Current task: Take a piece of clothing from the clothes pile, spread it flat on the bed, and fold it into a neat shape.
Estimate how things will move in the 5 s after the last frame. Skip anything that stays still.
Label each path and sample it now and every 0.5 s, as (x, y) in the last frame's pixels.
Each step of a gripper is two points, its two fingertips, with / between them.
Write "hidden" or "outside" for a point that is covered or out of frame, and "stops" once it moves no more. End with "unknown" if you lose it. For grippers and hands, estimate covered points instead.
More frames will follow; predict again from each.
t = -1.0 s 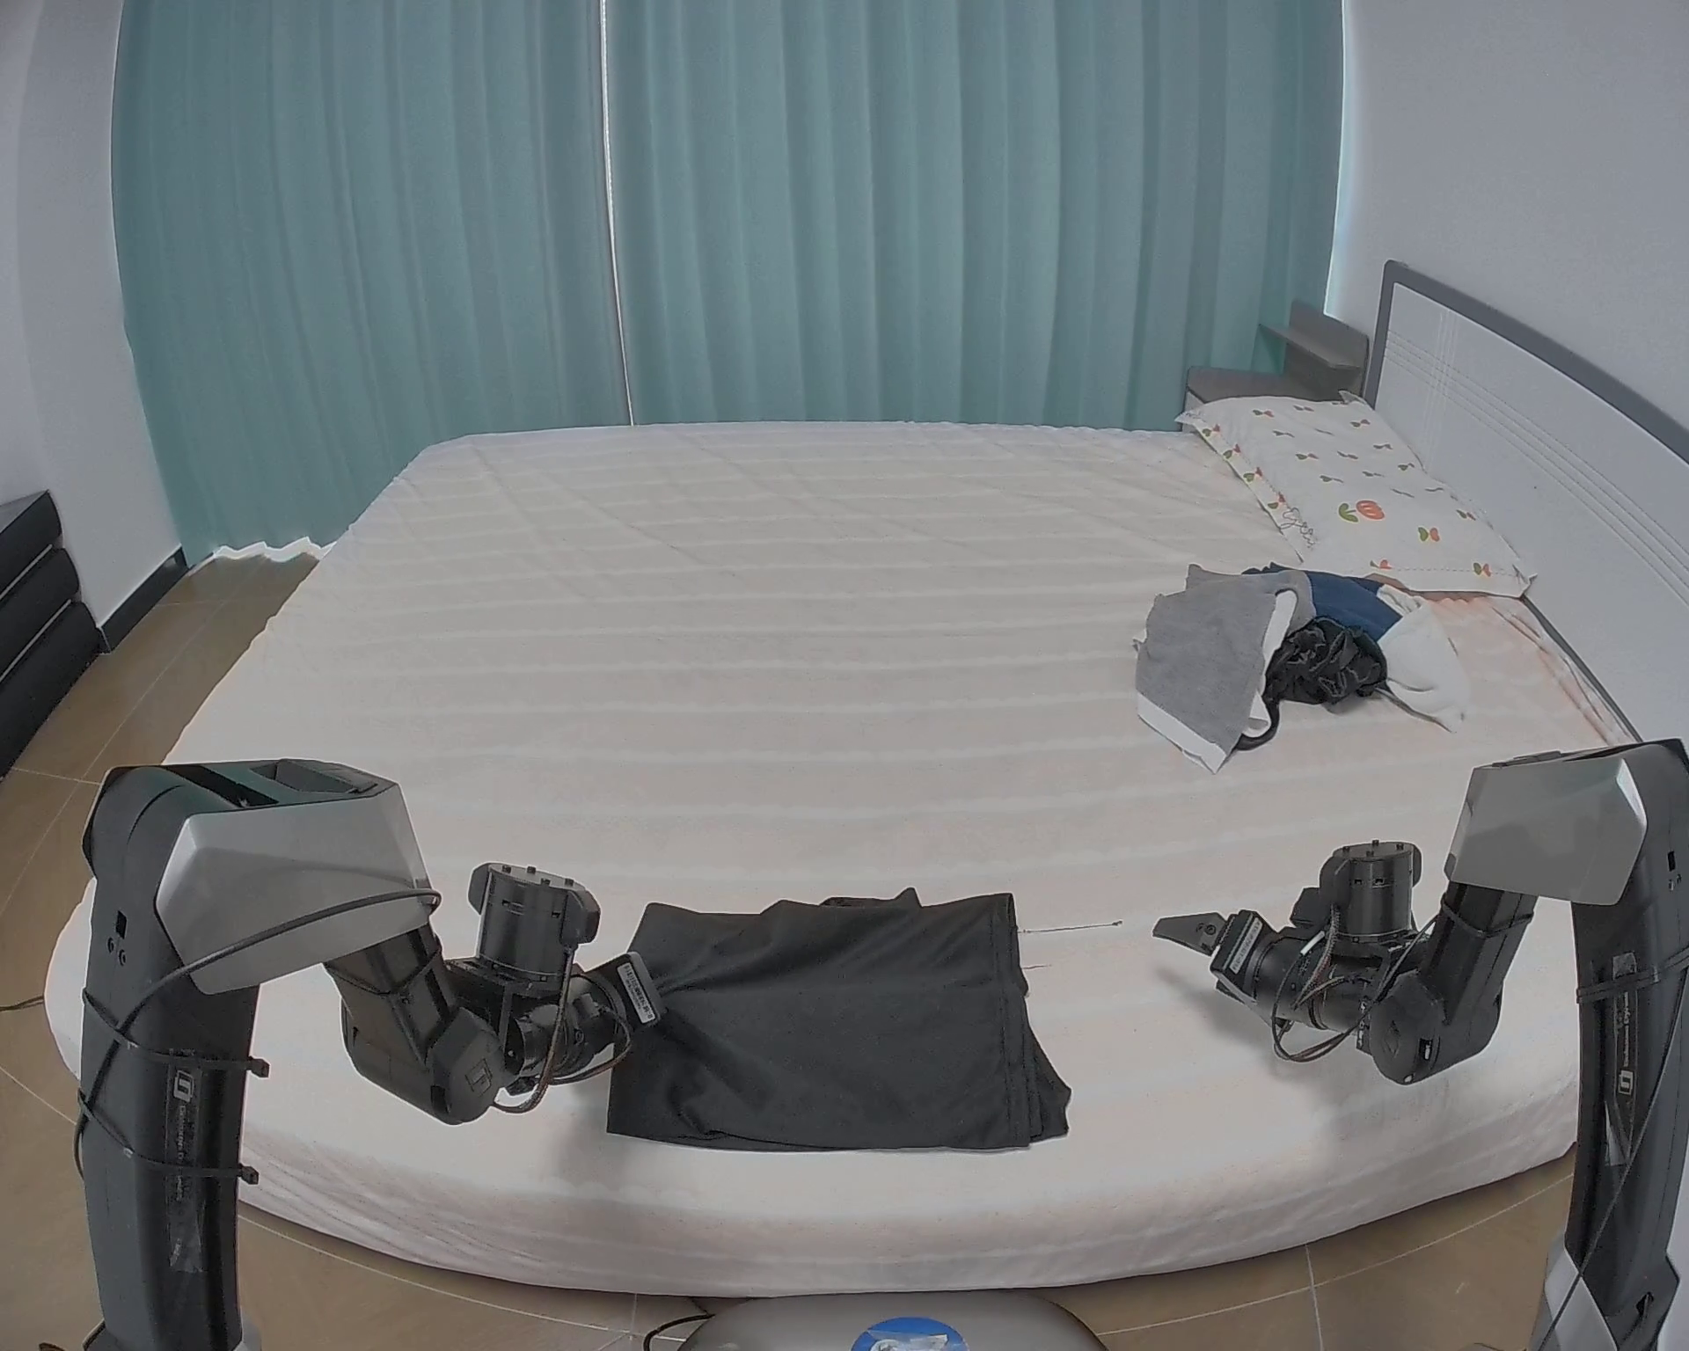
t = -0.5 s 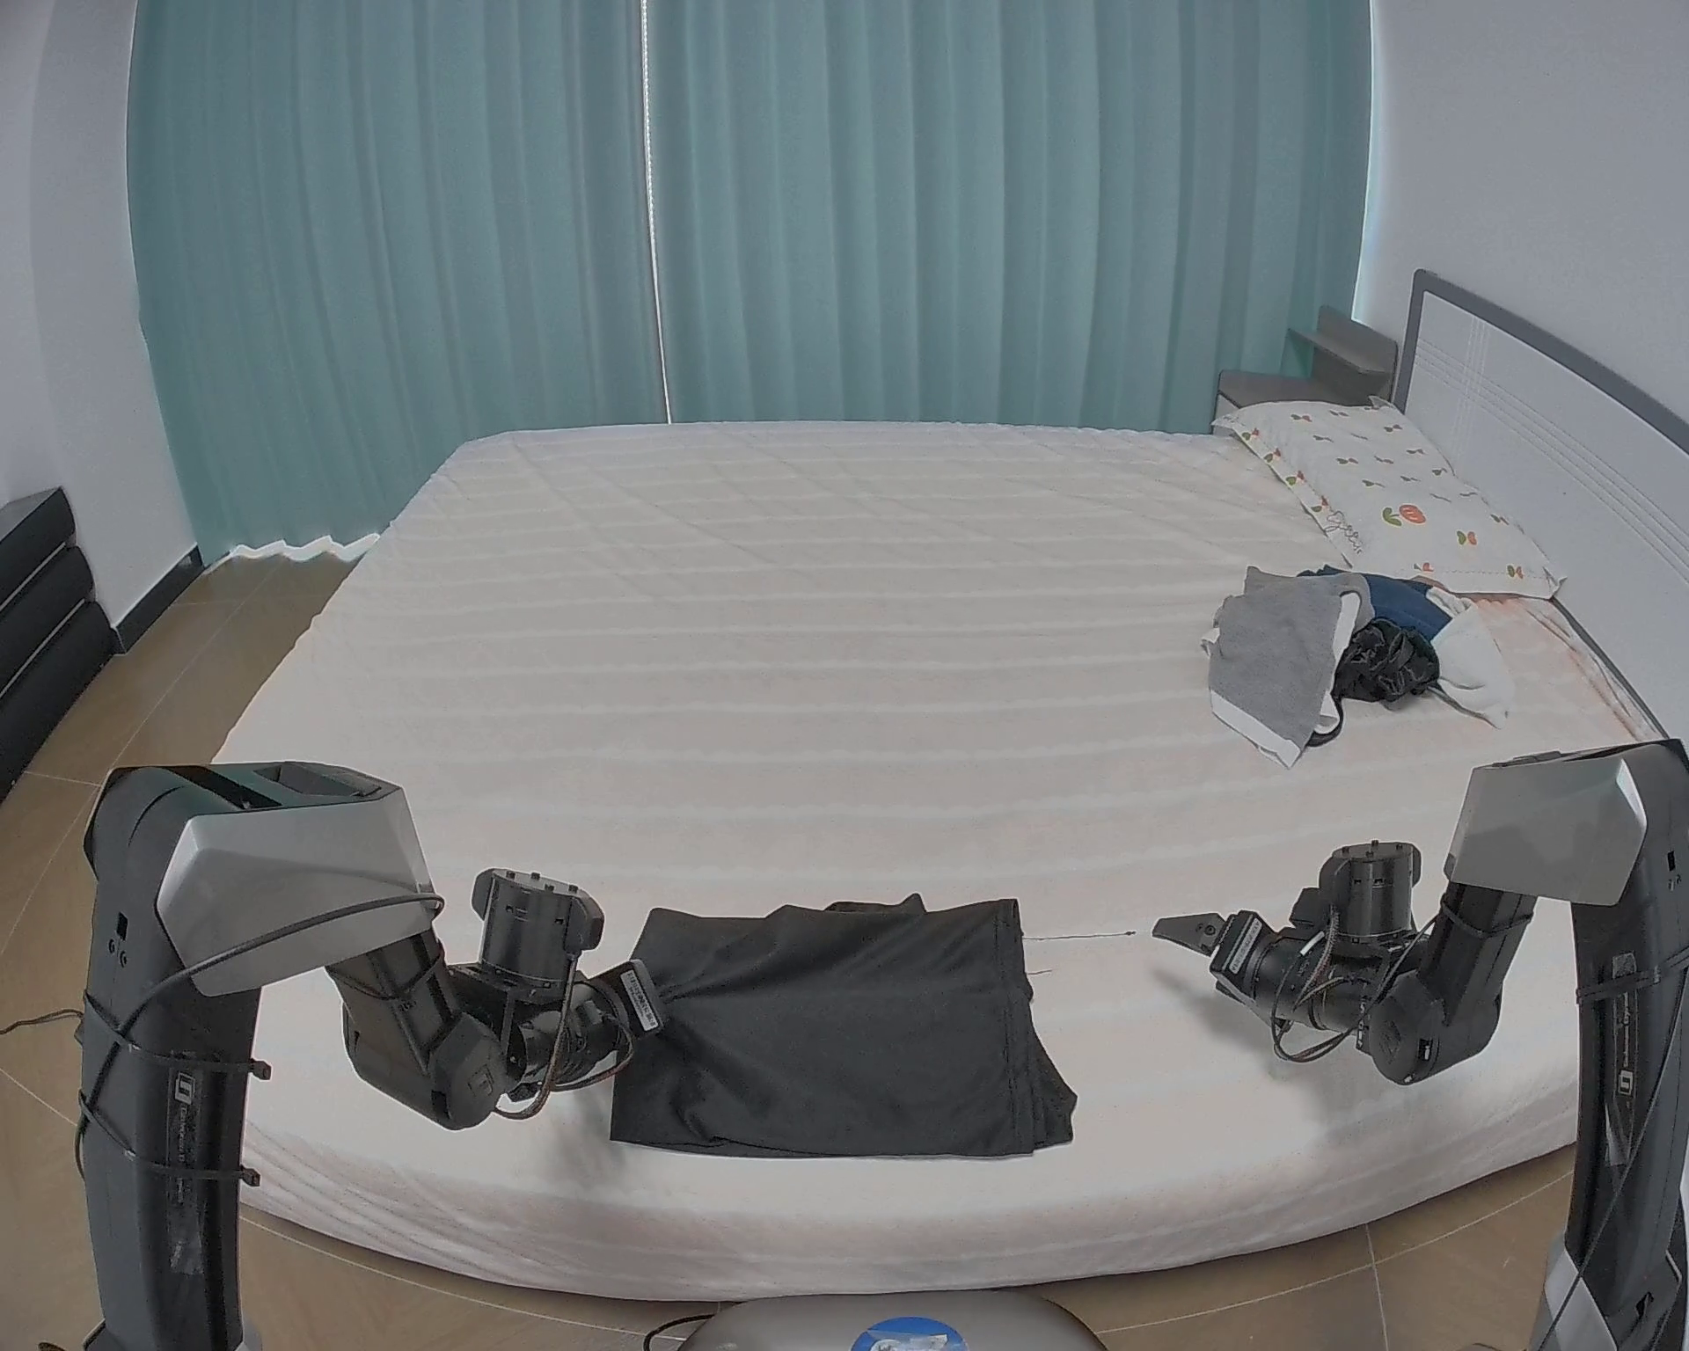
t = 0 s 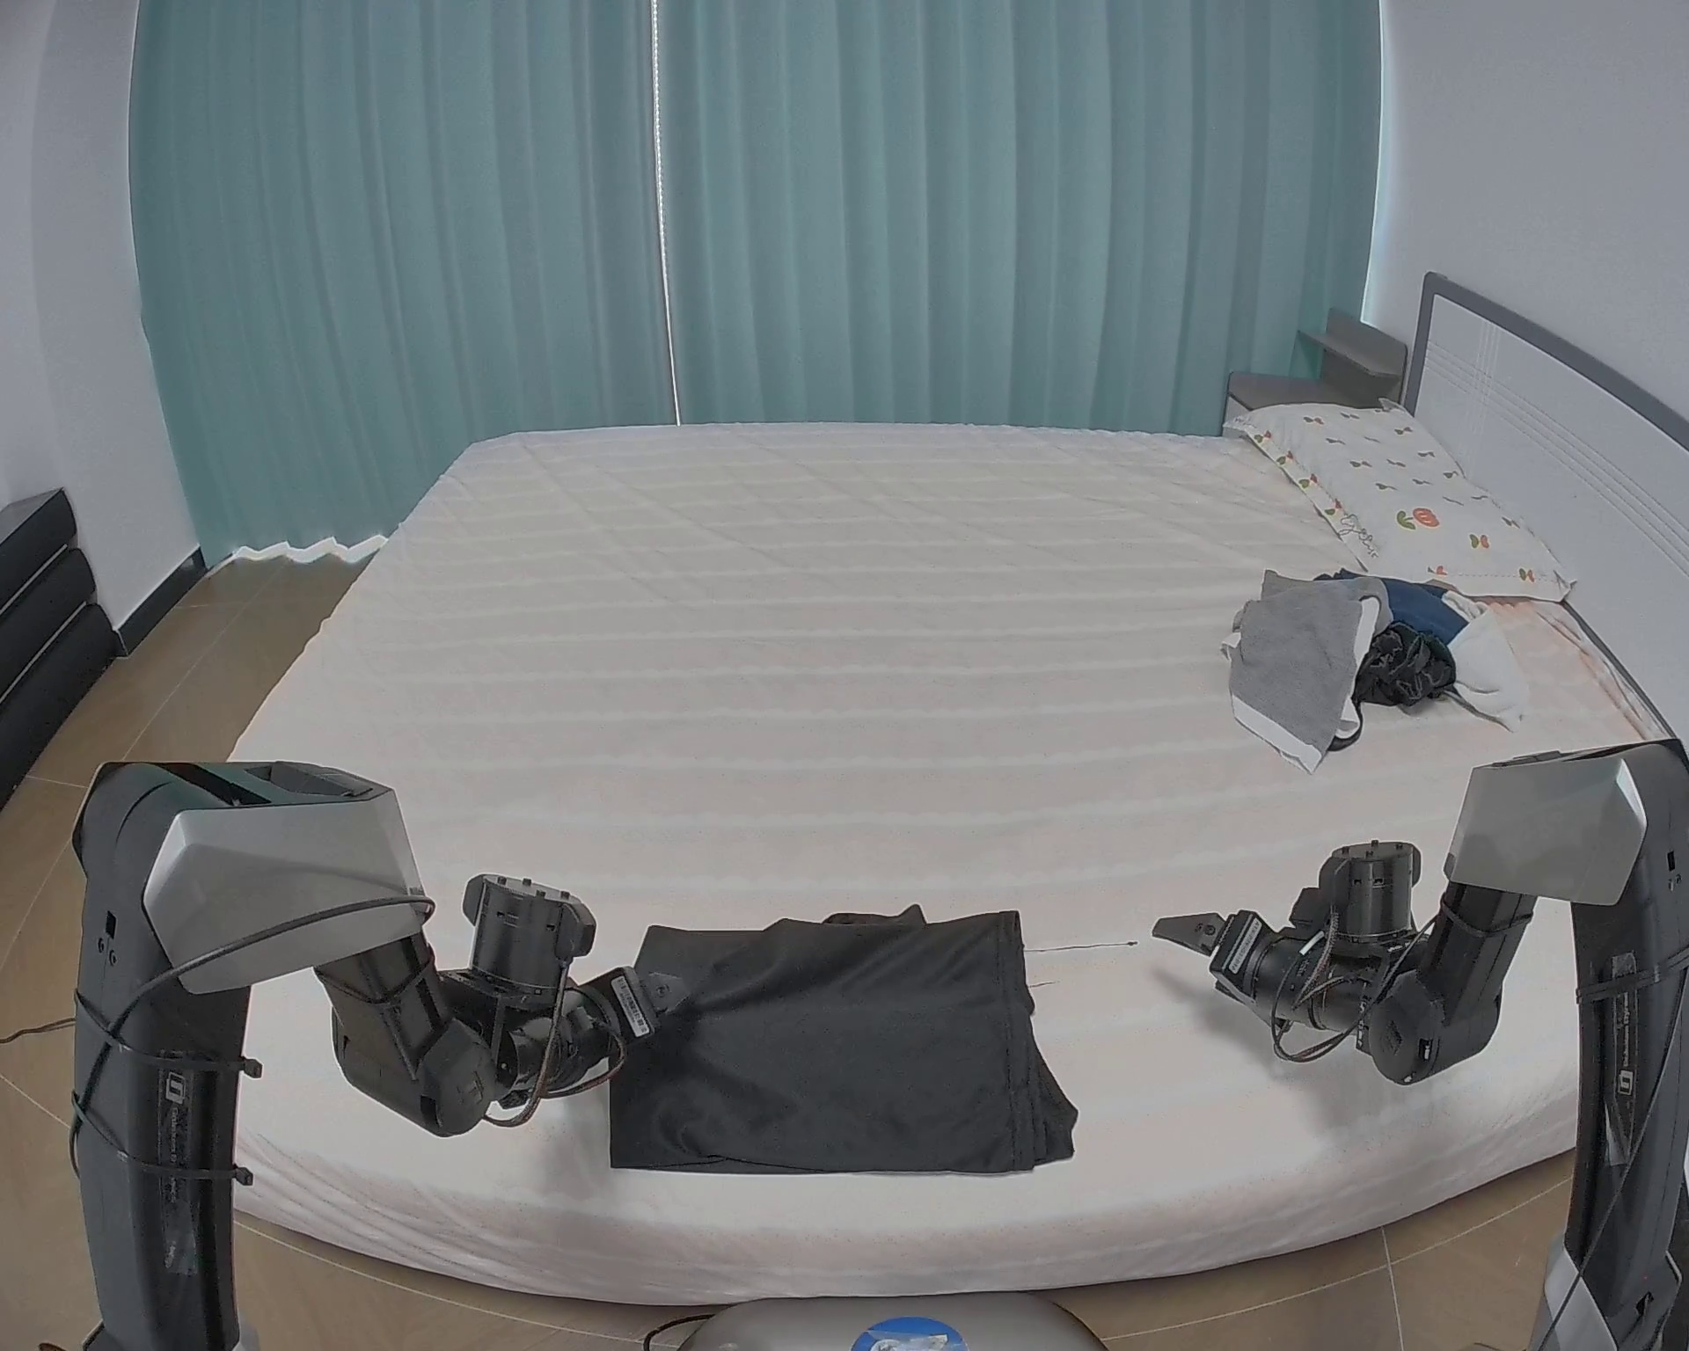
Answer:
robot's left gripper: (588, 1029)/(680, 988) (529, 945)/(616, 883) (398, 852)/(492, 785) (195, 754)/(301, 694) (20, 832)/(123, 801) outside/(19, 982) outside/(69, 1102) (23, 1100)/(138, 1142) (85, 1127)/(207, 1196) stops
robot's right gripper: (1162, 919)/(1222, 974) (1179, 865)/(1240, 919) (1285, 779)/(1359, 823) (1462, 813)/(1536, 817) (1595, 1058)/(1664, 990) (1600, 1139)/outside (1617, 1105)/outside (1592, 1133)/(1682, 1055) (1606, 1116)/outside (1595, 1127)/(1687, 1054) (1574, 1149)/(1671, 1074)

